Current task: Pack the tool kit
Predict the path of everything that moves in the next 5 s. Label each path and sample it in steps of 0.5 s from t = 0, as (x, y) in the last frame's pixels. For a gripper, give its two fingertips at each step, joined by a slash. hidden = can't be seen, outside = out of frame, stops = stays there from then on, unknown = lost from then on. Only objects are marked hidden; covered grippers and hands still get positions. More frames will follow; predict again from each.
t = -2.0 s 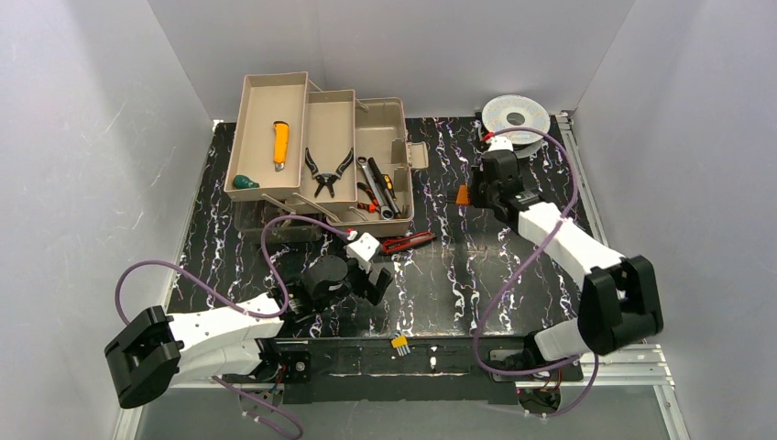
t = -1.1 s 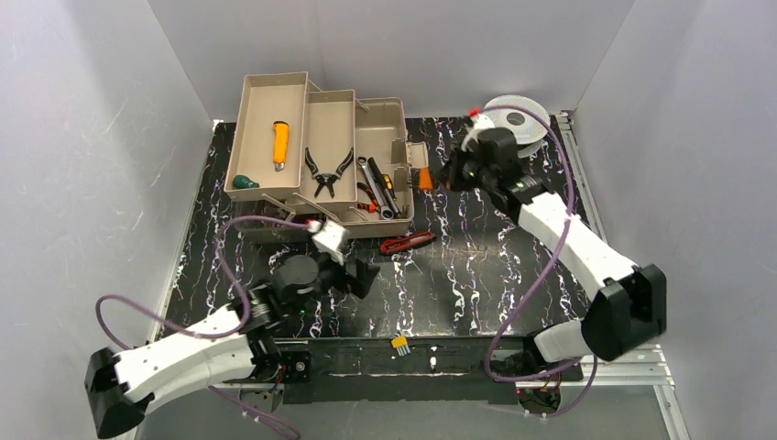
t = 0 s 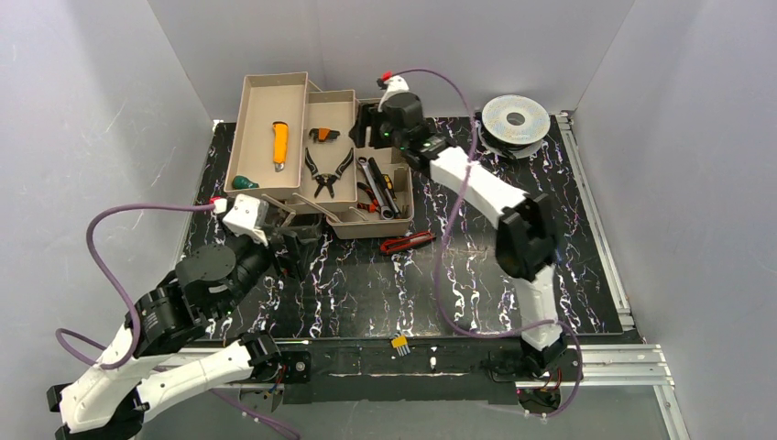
red utility knife: (408, 242) (408, 242) (408, 242) (408, 242) (408, 242) (408, 243) (409, 244) (413, 255) (415, 266) hidden (378, 275)
robot's left gripper: (281, 225)/(320, 239) (330, 233)/(364, 253) (361, 246)/(391, 267) (364, 244)/(393, 258) (377, 237)/(404, 252) (393, 234)/(414, 250) (393, 240)/(409, 254) (399, 257)/(408, 268) (399, 263)/(408, 273) (389, 235)/(400, 242) (372, 184)/(372, 184)
robot's right gripper: (351, 130)/(375, 128) (434, 162)/(460, 157) (453, 214)/(478, 213) (457, 220)/(481, 222) (455, 231)/(479, 233) (456, 226)/(479, 228) (456, 226)/(479, 228) (457, 225)/(480, 226) (456, 225)/(479, 226) (454, 235)/(477, 238) (453, 236)/(475, 238)

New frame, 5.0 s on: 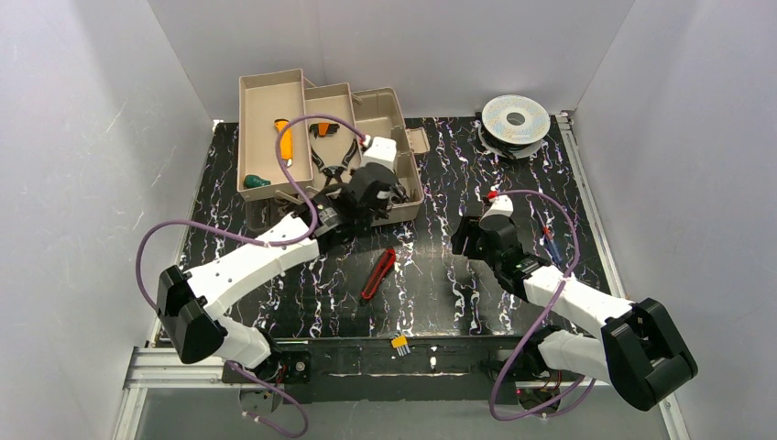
red utility knife: (378, 275) (379, 274) (382, 268) (386, 263) (388, 259) hidden hidden hidden (266, 134) stops
robot's left gripper: (379, 194)/(379, 194) (369, 206)/(403, 219) (364, 261)/(392, 279) (368, 274)/(392, 289) (380, 273)/(386, 277) (372, 155)/(381, 157) (268, 109)/(278, 108) (256, 136)/(277, 133) (260, 128)/(296, 121) (284, 198)/(317, 192) (271, 232)/(302, 221)
robot's right gripper: (453, 236)/(475, 239) (454, 235)/(476, 238) (454, 235)/(476, 238) (455, 236)/(477, 239) (455, 236)/(477, 239) (455, 236)/(477, 239) (455, 236)/(477, 239) (455, 236)/(477, 239) (455, 236)/(477, 239) (461, 222)/(484, 223) (444, 221)/(467, 218)

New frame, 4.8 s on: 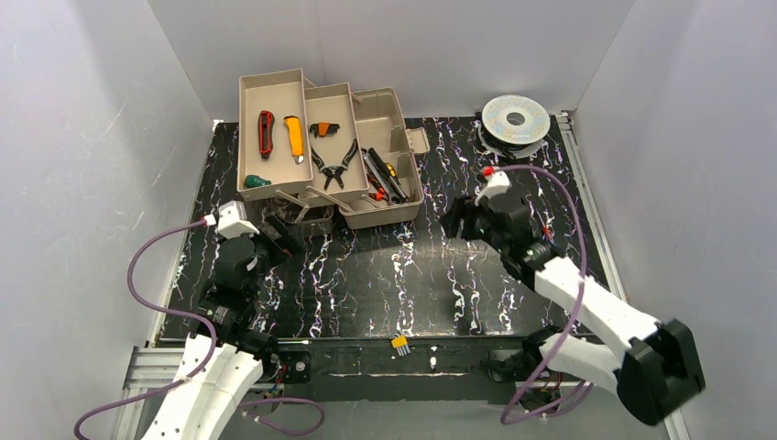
beige toolbox with clear lid: (329, 156) (330, 156) (346, 164) (362, 171) (362, 171) (362, 170) (362, 170) (362, 171) (362, 167) (364, 161) (367, 154)
orange hex key set: (323, 129) (324, 129) (339, 136) (354, 143) (354, 143) (354, 142) (354, 142) (354, 143) (360, 141) hidden hidden
red utility knife: (266, 134) (267, 134) (282, 143) (297, 152) (297, 150) (296, 148) (297, 148) (300, 152) (314, 148) hidden hidden
yellow utility knife: (295, 139) (296, 139) (312, 148) (328, 157) (327, 154) (327, 153) (327, 153) (331, 155) (345, 149) (366, 143) (385, 141)
robot's left gripper: (270, 236)/(300, 224) (261, 266)/(288, 244) (248, 261)/(274, 238) (246, 254)/(268, 227) (234, 236)/(239, 204) (271, 222)/(272, 203) (283, 203)/(283, 201) (279, 206)/(280, 206) (279, 182)/(279, 181) (303, 146)/(303, 146) (351, 130)/(352, 130)
robot's right gripper: (441, 217)/(464, 215) (415, 193)/(436, 195) (429, 196)/(429, 196) (461, 206)/(461, 206) (455, 202)/(474, 210) (452, 202)/(470, 209) (452, 202)/(468, 208) (452, 201)/(467, 206) (448, 204)/(461, 207) (440, 207)/(453, 208) (442, 198)/(464, 201)

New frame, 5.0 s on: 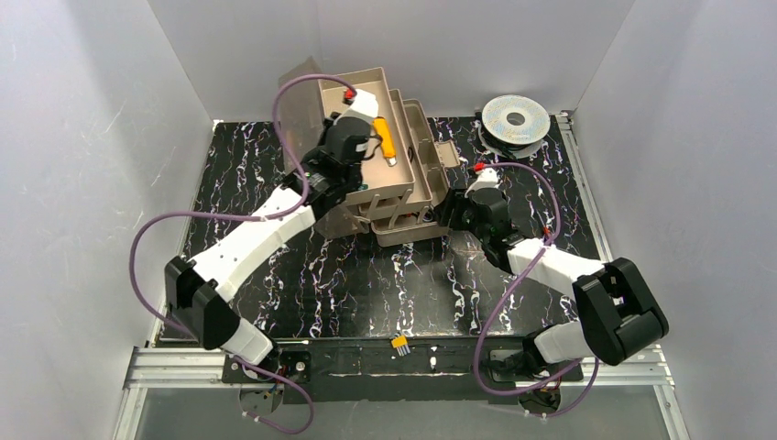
beige toolbox with clear lid: (367, 154) (379, 154) (392, 153) (402, 155) (403, 161) (394, 162) (384, 163) stops
yellow utility knife: (385, 141) hidden hidden hidden (417, 152) (409, 153) (402, 158) stops
robot's left gripper: (327, 135)/(327, 135) (381, 128)/(381, 128) (438, 139)/(472, 157) (390, 136)/(417, 140) (334, 178)/(364, 176) (324, 160)/(353, 152) (344, 150)/(371, 145) (351, 146)/(376, 141) stops
robot's right gripper: (436, 207)/(454, 208) (460, 191)/(483, 198) (475, 201)/(497, 211) (476, 200)/(496, 211) (461, 184)/(480, 190) (425, 201)/(444, 201) (465, 181)/(474, 185) (439, 178)/(439, 178) (429, 166)/(429, 166) (429, 168)/(429, 168) (436, 169)/(436, 169)

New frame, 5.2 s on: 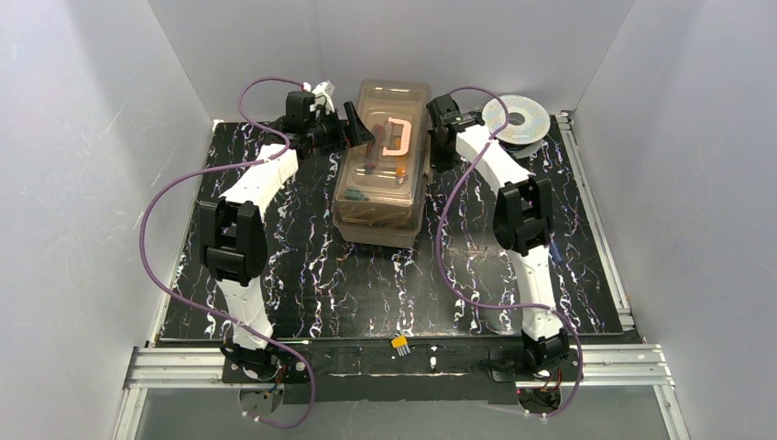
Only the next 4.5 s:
robot's left gripper: (353, 145)/(376, 140) (351, 143)/(373, 137) (341, 158)/(368, 153) (302, 203)/(335, 201) (266, 241)/(301, 237) (263, 228)/(294, 225) (265, 223)/(298, 224) (268, 216)/(300, 217) stops
robot's right gripper: (438, 171)/(438, 171) (426, 177)/(426, 177) (448, 167)/(452, 167) (474, 198)/(501, 199) (496, 211)/(528, 212) (516, 218)/(546, 221) stops

